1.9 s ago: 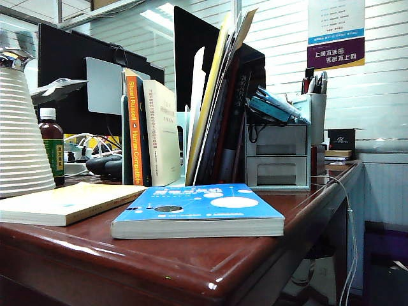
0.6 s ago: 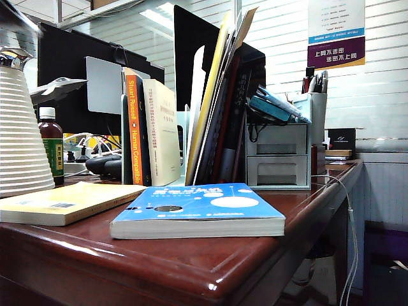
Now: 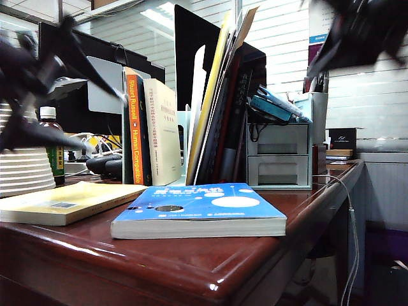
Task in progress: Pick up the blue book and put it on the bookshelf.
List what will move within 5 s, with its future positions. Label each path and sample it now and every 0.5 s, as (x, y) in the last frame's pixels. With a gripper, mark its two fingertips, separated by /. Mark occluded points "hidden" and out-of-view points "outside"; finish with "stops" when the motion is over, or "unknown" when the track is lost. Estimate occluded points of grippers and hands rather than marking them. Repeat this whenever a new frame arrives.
blue book: (198, 210) (198, 210) (198, 210) (198, 210) (198, 210) (190, 211) (193, 212) (216, 212) (163, 217) (153, 218) (153, 218)
robot's left gripper: (95, 150)/(123, 101) (101, 201)/(136, 148) (116, 210)/(152, 158) (116, 211)/(153, 161) (118, 212)/(155, 163) (120, 213)/(156, 163) (128, 211)/(163, 159) (147, 200)/(173, 138) (154, 187)/(178, 131) (158, 158)/(177, 100) (97, 142)/(133, 84)
robot's right gripper: (305, 82)/(305, 83) (289, 136)/(289, 136) (287, 161)/(287, 161) (283, 190)/(283, 190) (261, 207)/(261, 207) (257, 207)/(257, 207) (247, 207)/(248, 207) (253, 205)/(253, 205) (242, 205)/(242, 205) (249, 158)/(249, 158) (248, 142)/(248, 142)

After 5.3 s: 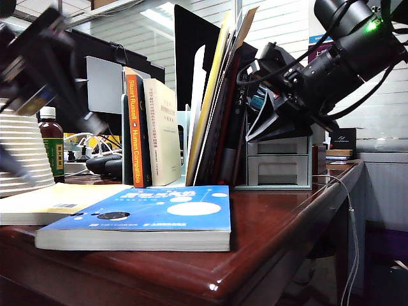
blue book: (153, 218) (153, 218) (153, 218) (155, 217) (163, 210) (179, 194) (184, 170) (184, 161) (183, 171) (182, 202) (181, 220)
robot's left gripper: (38, 183)/(94, 129) (7, 218)/(76, 169) (27, 241)/(94, 187) (37, 280)/(104, 222) (86, 240)/(94, 230) (101, 196)/(108, 188) (129, 113)/(134, 105) (131, 109)/(136, 100) (127, 114)/(132, 105) (103, 139)/(116, 125) (106, 162)/(141, 126)
robot's right gripper: (246, 141)/(247, 141) (246, 141)/(246, 141) (246, 141)/(246, 141) (246, 141)/(246, 141) (246, 141)/(246, 141) (244, 135)/(244, 135) (230, 112)/(244, 123) (211, 94)/(228, 115) (181, 86)/(211, 123) (192, 102)/(227, 130) (223, 138)/(235, 145)

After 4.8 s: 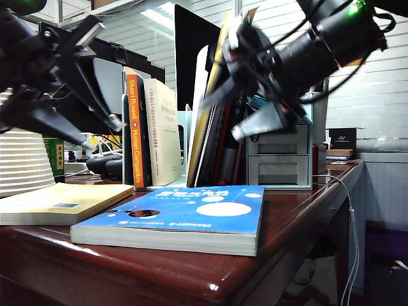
blue book: (181, 220) (181, 220) (181, 220) (181, 220) (181, 220) (179, 219) (175, 214) (176, 204) (191, 179) (195, 108) (186, 14)
robot's left gripper: (96, 148)/(121, 124) (112, 198)/(156, 154) (117, 194)/(159, 151) (121, 211)/(157, 176) (130, 212)/(162, 178) (135, 212)/(165, 177) (156, 198)/(178, 155) (167, 178)/(171, 171) (176, 158)/(179, 150) (180, 96)/(181, 88) outside
robot's right gripper: (200, 114)/(234, 138) (239, 153)/(239, 153) (257, 165)/(258, 166) (263, 169)/(264, 169) (269, 195)/(269, 195) (259, 212)/(259, 212) (252, 211)/(252, 211) (248, 209)/(248, 209) (245, 167)/(245, 167) (300, 79)/(300, 79) (327, 11)/(327, 11)

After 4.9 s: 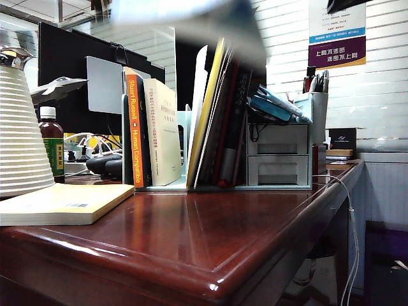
blue book: (190, 16) (156, 1) (157, 2) (164, 19) (155, 49) (150, 54) (150, 65) (161, 78) (169, 118) (170, 125) (168, 125)
robot's left gripper: outside outside outside outside (134, 27)/(138, 24) (128, 33)/(132, 31) (135, 50)/(139, 48) (164, 60)/(169, 59) (159, 48)/(173, 45) (163, 49)/(179, 45) (170, 97)/(186, 94)
robot's right gripper: (327, 12)/(327, 12) (318, 8)/(318, 8) (303, 6)/(304, 6) (296, 9)/(297, 9) (296, 9)/(296, 9) (295, 9)/(295, 9) (293, 8)/(293, 9) outside outside outside outside

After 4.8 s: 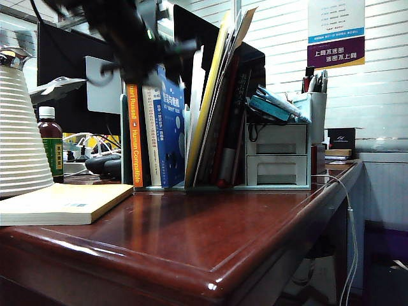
robot's left gripper: (168, 85)/(184, 81) (162, 79)/(181, 76) (158, 96)/(176, 95) (163, 97)/(168, 97) (157, 93)/(177, 90) (100, 4)/(103, 4) (8, 14)/(10, 13) outside outside outside outside
robot's right gripper: outside outside outside outside outside outside (328, 40)/(328, 40) (338, 91)/(338, 91) stops

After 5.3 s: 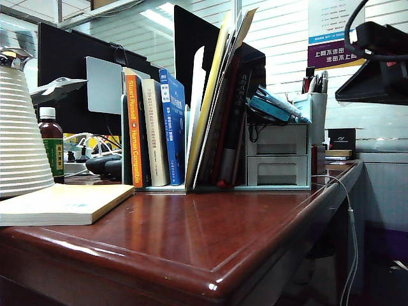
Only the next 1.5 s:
robot's right gripper: (338, 94)/(339, 94) outside outside outside

